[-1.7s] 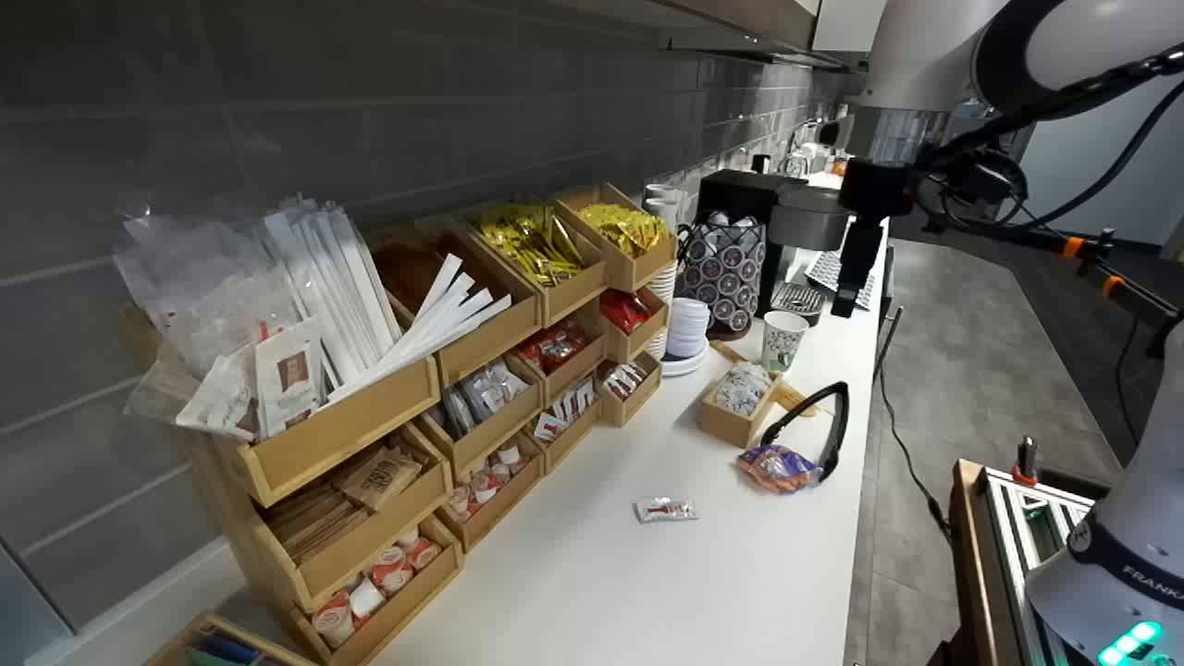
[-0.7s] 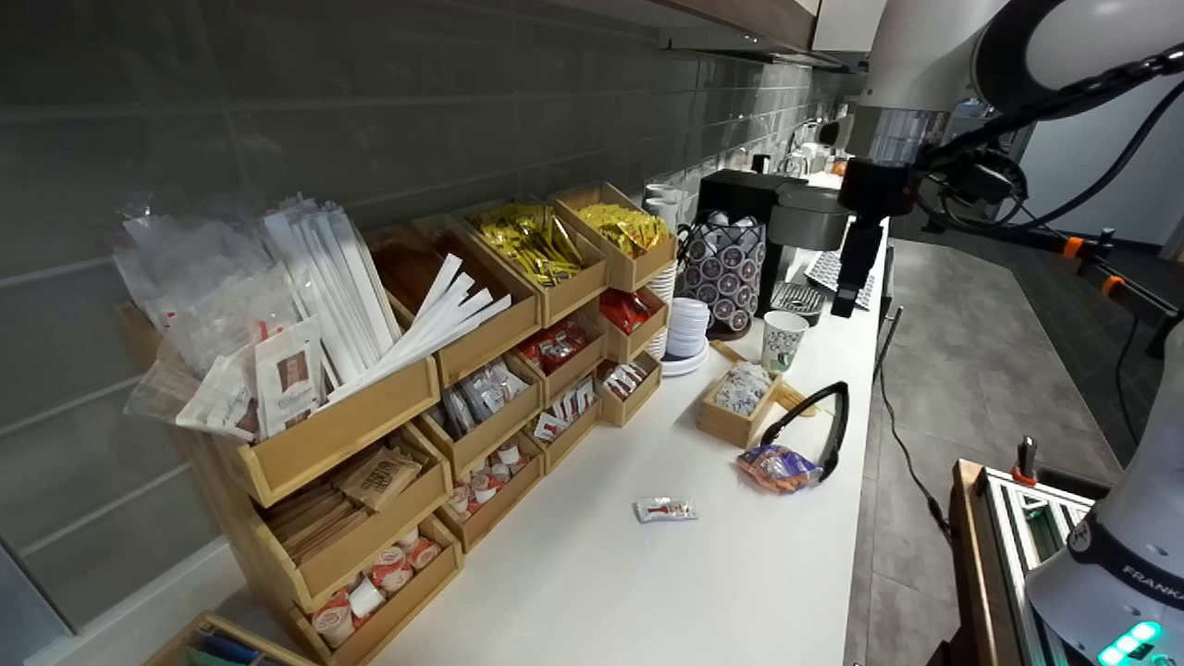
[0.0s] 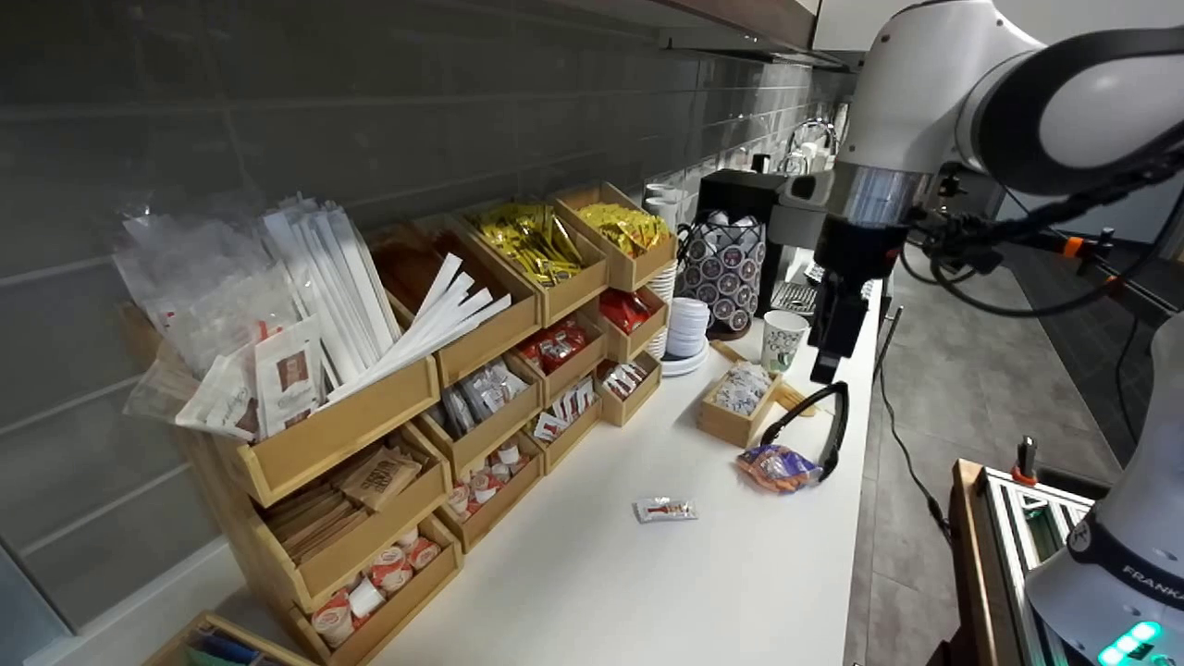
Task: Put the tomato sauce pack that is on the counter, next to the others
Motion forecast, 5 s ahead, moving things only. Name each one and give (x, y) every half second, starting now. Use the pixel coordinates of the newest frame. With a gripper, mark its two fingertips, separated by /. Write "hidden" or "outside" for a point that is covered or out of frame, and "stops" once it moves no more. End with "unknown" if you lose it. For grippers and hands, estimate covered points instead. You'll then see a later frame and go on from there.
white tomato sauce packet: (666, 509) (666, 509) (666, 509) (666, 509) (666, 509) (666, 509) (666, 509) (666, 509) (663, 484) (660, 456) (657, 433)
gripper: (813, 348)/(818, 383) (770, 410)/(783, 455) (743, 441)/(751, 486) (728, 458)/(736, 505) (716, 460)/(722, 508) (692, 479)/(696, 528) (671, 489)/(675, 539) (662, 497)/(665, 531) (657, 510)/(657, 516) (656, 495)/(656, 496) (650, 424)/(650, 425)

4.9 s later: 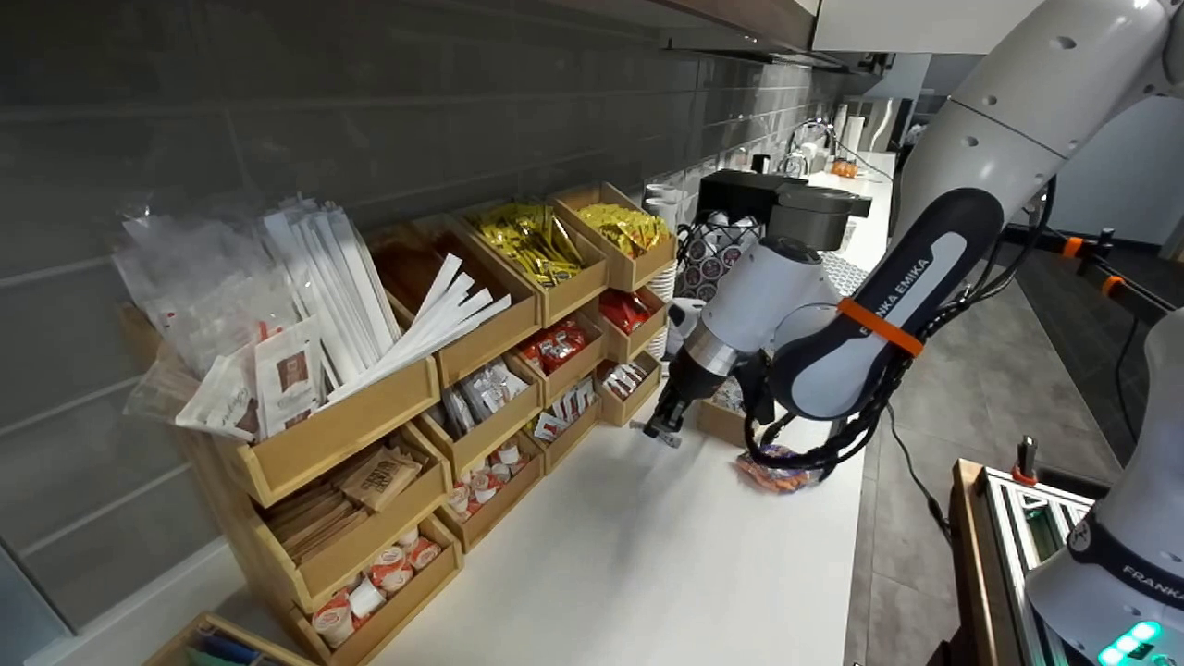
white tomato sauce packet: (657, 433) (655, 432) (654, 430) (644, 430) (617, 434) (592, 436) (574, 434) (555, 432) stops
gripper: (649, 432)/(649, 433) (658, 404)/(658, 404) (654, 411)/(654, 411) (635, 433)/(635, 433) (604, 438)/(604, 438) (583, 429)/(582, 429) (567, 430)/(567, 430) (548, 427)/(548, 427) (542, 420)/(541, 421) (541, 418)/(541, 418) (553, 421)/(553, 421)

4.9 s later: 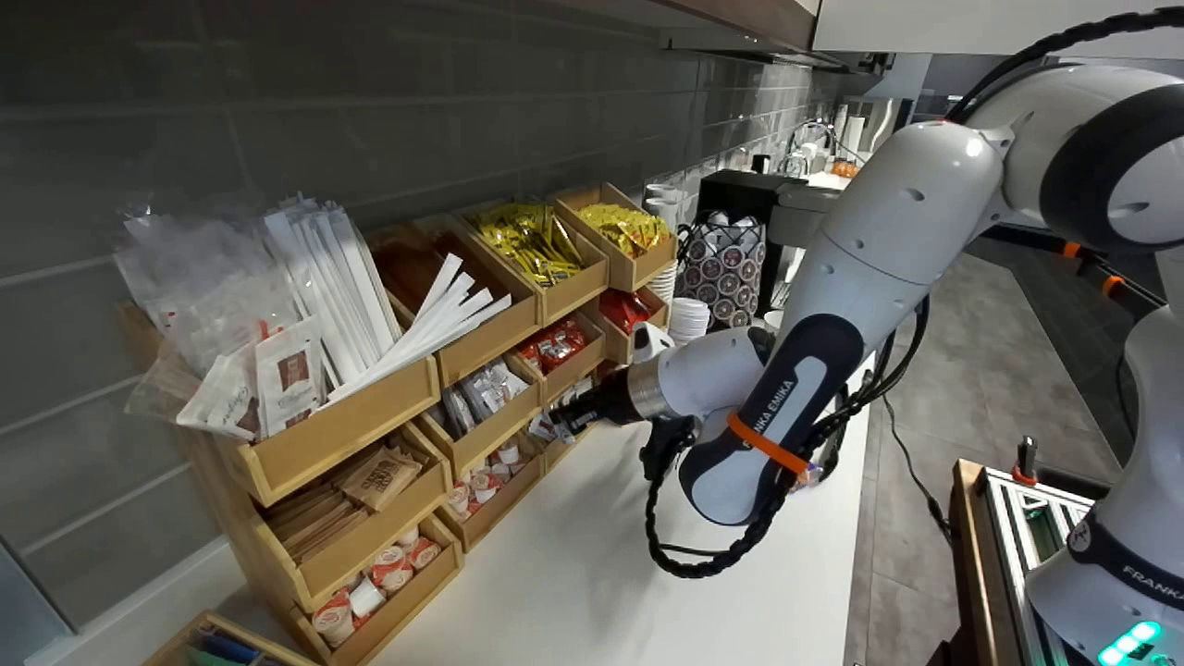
gripper: (552, 418)/(552, 418) (555, 432)/(555, 432) (553, 431)/(553, 431) (546, 413)/(546, 413) (541, 408)/(541, 409) (531, 407)/(531, 407) (527, 407)/(527, 407) (531, 403)/(531, 404) (533, 408)/(533, 408) (535, 409)/(534, 410) (545, 399)/(526, 422)

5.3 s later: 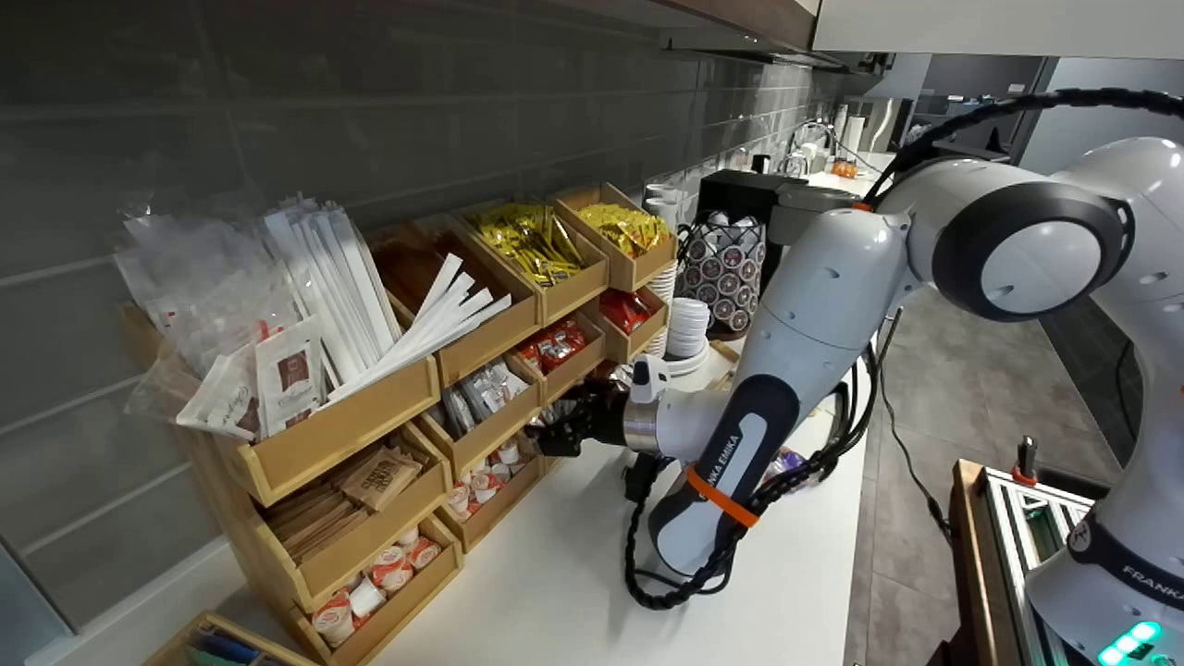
white tomato sauce packet: (551, 437) (558, 442) (563, 453) (568, 465) stops
gripper: (554, 395)/(526, 431) (562, 395)/(534, 432) (575, 387)/(546, 424) (585, 389)/(557, 424) (588, 394)/(562, 429) (594, 394)/(571, 430) (594, 416)/(583, 459) (593, 437)/(591, 482) (588, 441)/(587, 486) (578, 461)/(578, 487) (568, 465)/(568, 489)

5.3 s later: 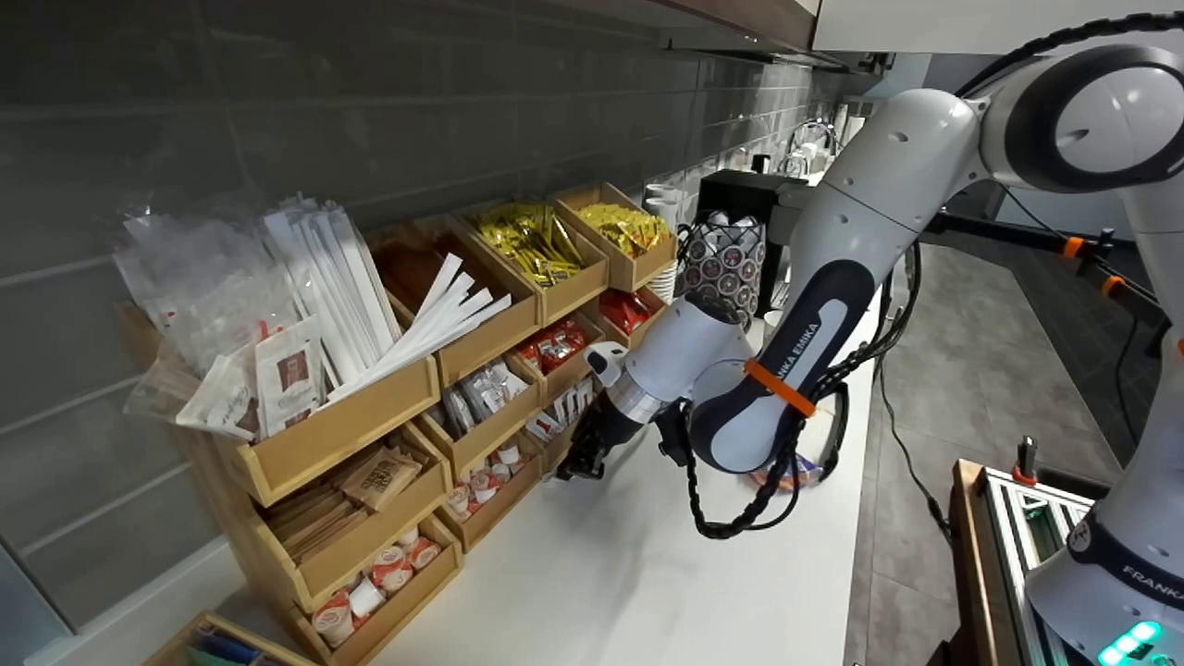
white tomato sauce packet: (564, 474) (573, 459) (581, 444) (594, 430) (600, 420) (595, 422) (582, 424) (566, 421) (551, 423) stops
gripper: (562, 472)/(562, 477) (556, 464)/(556, 465) (567, 445)/(567, 445) (591, 433)/(590, 434) (592, 418)/(592, 418) (587, 424)/(587, 424) (572, 423)/(572, 423) (557, 421)/(557, 422) (547, 419)/(547, 420) (537, 415)/(536, 415) (531, 415)/(530, 415)

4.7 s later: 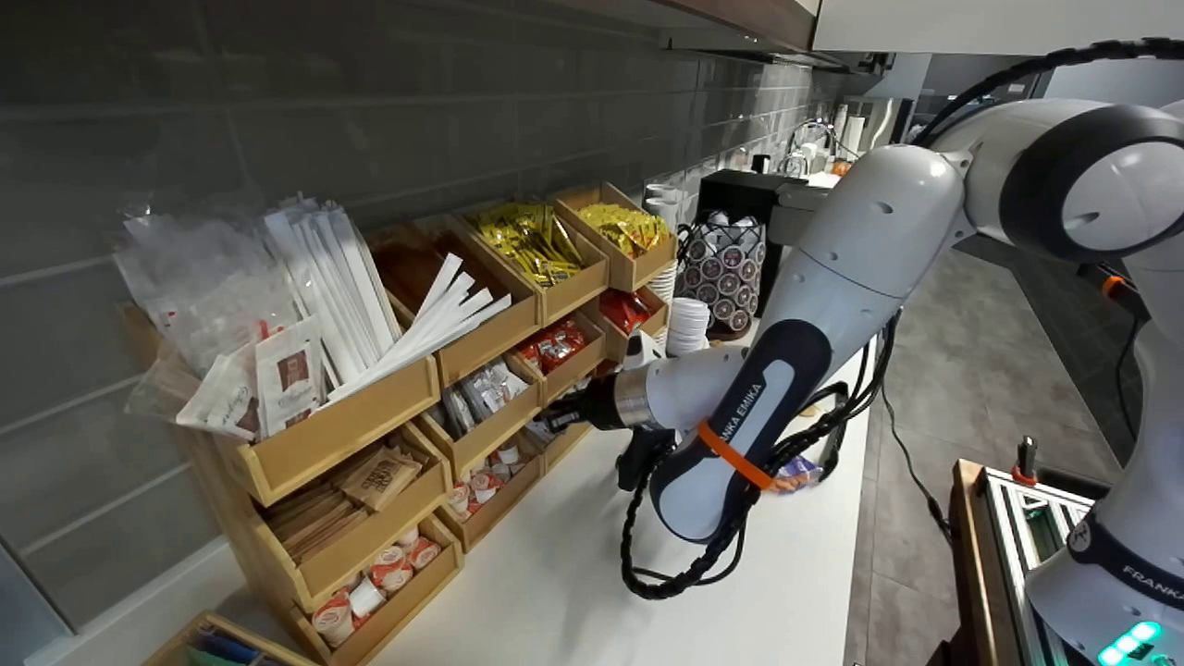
gripper: (533, 415)/(533, 415) (530, 415)/(530, 415) (529, 414)/(528, 414) (529, 413)/(529, 413) (528, 412)/(528, 412) (525, 413)/(525, 413) (521, 414)/(520, 414) (522, 414)/(519, 415) (537, 408)/(515, 416) (554, 401)/(517, 416) (555, 403)/(518, 418)

